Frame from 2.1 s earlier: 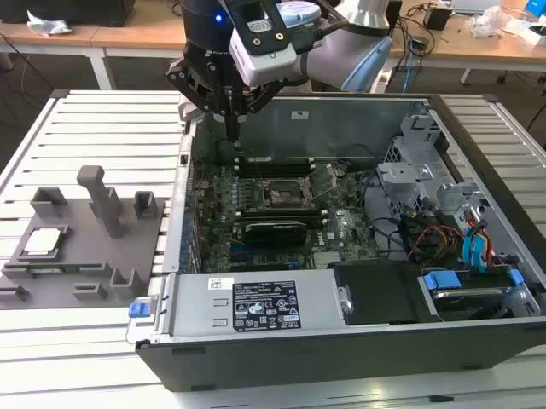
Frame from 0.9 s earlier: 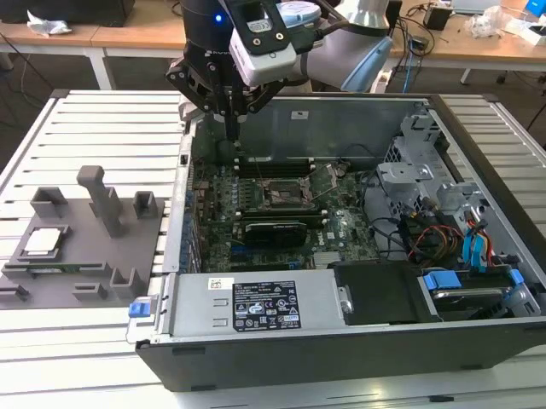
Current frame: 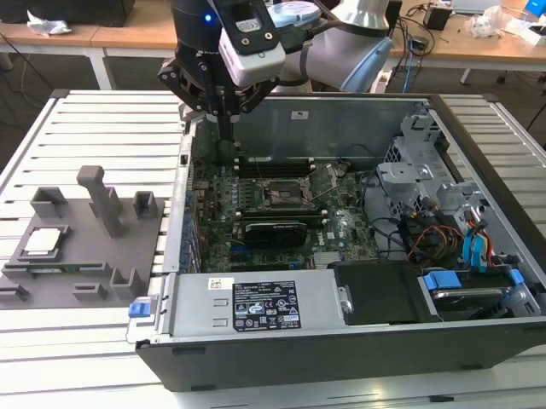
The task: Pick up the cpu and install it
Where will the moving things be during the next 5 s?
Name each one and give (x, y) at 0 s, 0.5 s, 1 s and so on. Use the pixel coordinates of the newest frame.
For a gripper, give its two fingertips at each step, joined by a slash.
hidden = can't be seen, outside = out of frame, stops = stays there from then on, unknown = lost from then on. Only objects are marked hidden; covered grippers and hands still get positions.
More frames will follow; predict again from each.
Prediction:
gripper: (227, 138)/(226, 138) (222, 138)/(221, 138) (215, 138)/(215, 138) (209, 138)/(209, 138) (202, 138)/(202, 138) (195, 138)/(194, 138) (187, 138)/(187, 138) (177, 138)/(177, 138) (169, 138)/(168, 138) (163, 138)/(163, 138) (159, 138)/(158, 138)

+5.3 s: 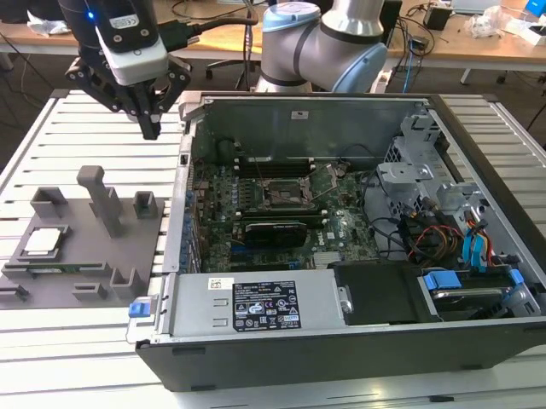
gripper: (154, 137)/(154, 137) (148, 137)/(148, 137) (140, 138)/(140, 138) (134, 139)/(133, 139) (124, 140)/(123, 140) (114, 142)/(113, 142) (107, 142)/(106, 142) (101, 143)/(101, 143) (96, 144)/(96, 144) (92, 145)/(91, 145) (88, 145)/(87, 145)

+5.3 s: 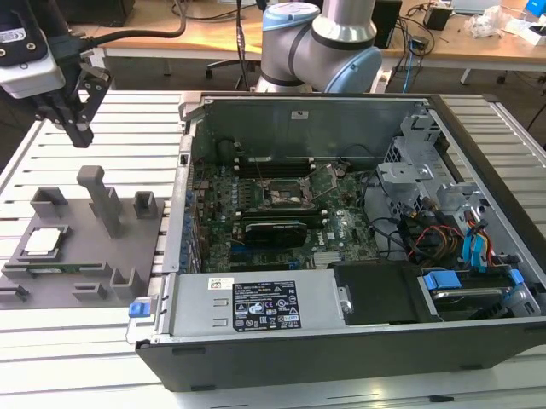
gripper: (86, 145)/(86, 145) (83, 146)/(82, 146) (75, 148)/(75, 148) (67, 151)/(66, 151) (57, 156)/(56, 156) (51, 160)/(50, 160) (46, 165)/(46, 165) (44, 169)/(43, 169) stops

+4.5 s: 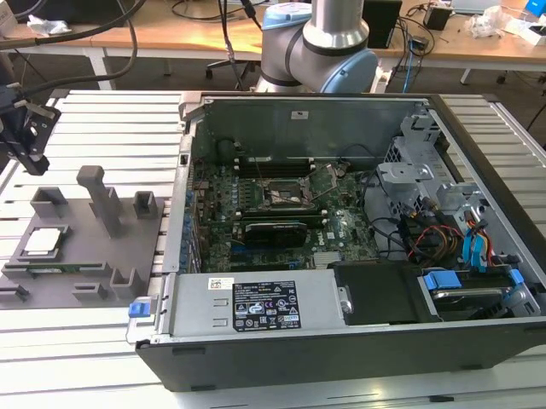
gripper: (42, 173)/(42, 173) (42, 173)/(41, 173) (41, 173)/(40, 173) (38, 175)/(37, 175) (36, 176)/(36, 176) (34, 178)/(33, 178) (31, 180)/(31, 180) (31, 184)/(30, 184) (30, 190)/(29, 190) (29, 196)/(29, 196) (29, 201)/(29, 201)

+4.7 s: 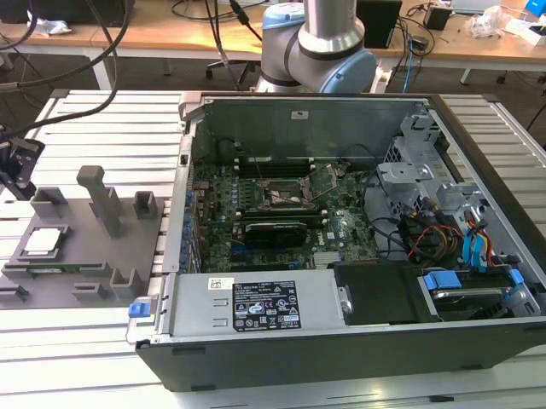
gripper: (29, 198)/(29, 198) (29, 202)/(28, 202) (29, 208)/(29, 208) (31, 212)/(30, 212) (32, 217)/(32, 217) (33, 222)/(33, 222) (35, 227)/(34, 227) (36, 233)/(36, 233) (39, 238)/(38, 238) stops

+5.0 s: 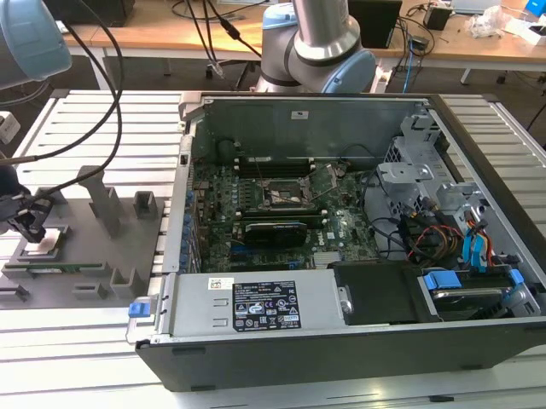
gripper: (40, 239)/(39, 239) (46, 240)/(33, 239) (52, 239)/(25, 239) (55, 239)/(23, 239) (57, 241)/(24, 241) (59, 242)/(27, 242) (61, 243)/(29, 244) stops

